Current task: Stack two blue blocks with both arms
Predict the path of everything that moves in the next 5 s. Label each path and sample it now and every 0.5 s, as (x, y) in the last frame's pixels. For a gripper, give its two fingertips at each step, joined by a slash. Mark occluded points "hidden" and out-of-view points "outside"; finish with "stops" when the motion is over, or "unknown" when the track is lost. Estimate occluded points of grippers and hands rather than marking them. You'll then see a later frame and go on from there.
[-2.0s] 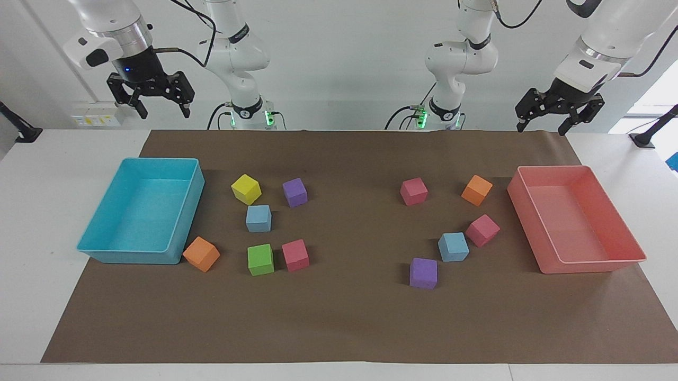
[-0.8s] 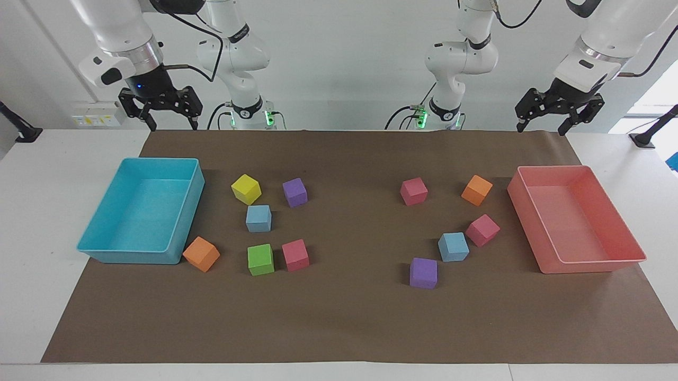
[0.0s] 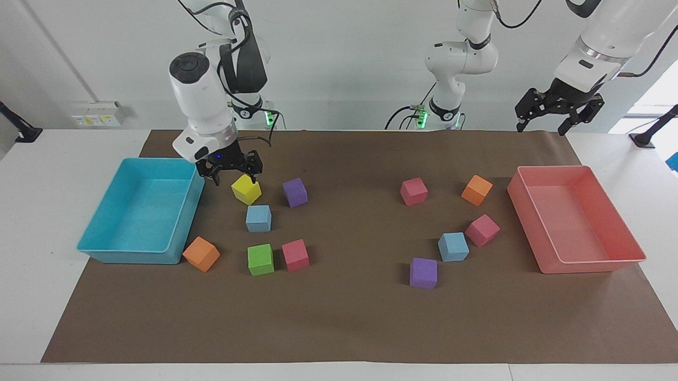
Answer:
blue block: (258, 218) (258, 218) (258, 218) (258, 218) (257, 219) (256, 219) (248, 202) (255, 197) (303, 206) (343, 218) (355, 223)
robot's right gripper: (219, 184)/(252, 182) (237, 209)/(268, 207) (241, 216)/(270, 213) (243, 219)/(271, 217) (249, 220)/(269, 218) (250, 222)/(269, 220) (240, 200)/(260, 198) (246, 196)/(267, 195) (293, 205)/(314, 205) (334, 218)/(353, 219) (346, 222)/(365, 223)

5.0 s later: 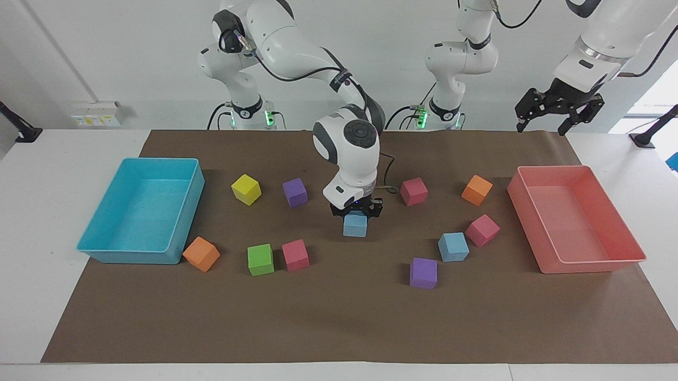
robot's left gripper: (523, 129)/(561, 132) (523, 129)/(561, 132) (523, 129)/(561, 132) (523, 129)/(561, 132) (523, 129)/(561, 132) (524, 130)/(562, 132) (526, 145)/(565, 147) (506, 197)/(544, 198) (466, 233)/(500, 233) (449, 243)/(481, 243) (444, 245)/(474, 245)
robot's right gripper: (345, 222)/(364, 223) (345, 220)/(364, 220) (343, 220)/(360, 218) (344, 219)/(362, 218) (344, 219)/(362, 217) (340, 217)/(368, 214) (322, 205)/(354, 203) (300, 209)/(329, 199) (313, 210)/(329, 204) (324, 212)/(325, 212) (327, 220)/(327, 220)

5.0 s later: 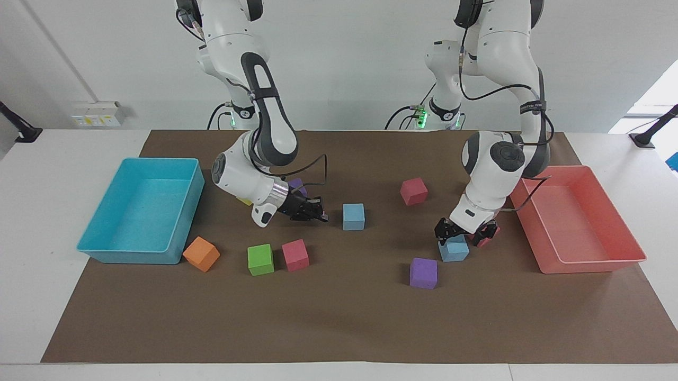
blue block: (453, 247) (453, 247) (450, 241) (427, 226) (386, 215) (361, 211) (355, 208) stops
robot's left gripper: (444, 244)/(475, 244) (438, 247)/(466, 247) (443, 246)/(461, 246) (417, 224)/(435, 223) (375, 213)/(393, 214) (352, 212)/(369, 213) (345, 206)/(362, 207) stops

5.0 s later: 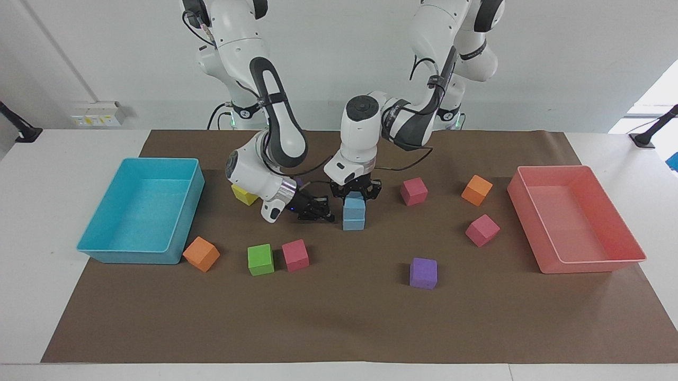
robot's left gripper: (345, 205)/(362, 206) (345, 205)/(362, 206) (339, 204)/(368, 205) (357, 191)/(389, 191) (419, 171)/(453, 174) (472, 172)/(509, 174) (512, 148)/(552, 150) (513, 141)/(553, 143) (512, 141)/(552, 142) (517, 140)/(556, 141) (520, 139)/(559, 140)
robot's right gripper: (332, 221)/(333, 220) (333, 220)/(333, 220) (333, 220)/(333, 220) (333, 220)/(333, 220) (330, 220)/(331, 220) (311, 221)/(326, 215) (269, 205)/(297, 201) (215, 194)/(247, 194) (164, 170)/(195, 175) (146, 145)/(180, 151) (144, 125)/(183, 129)

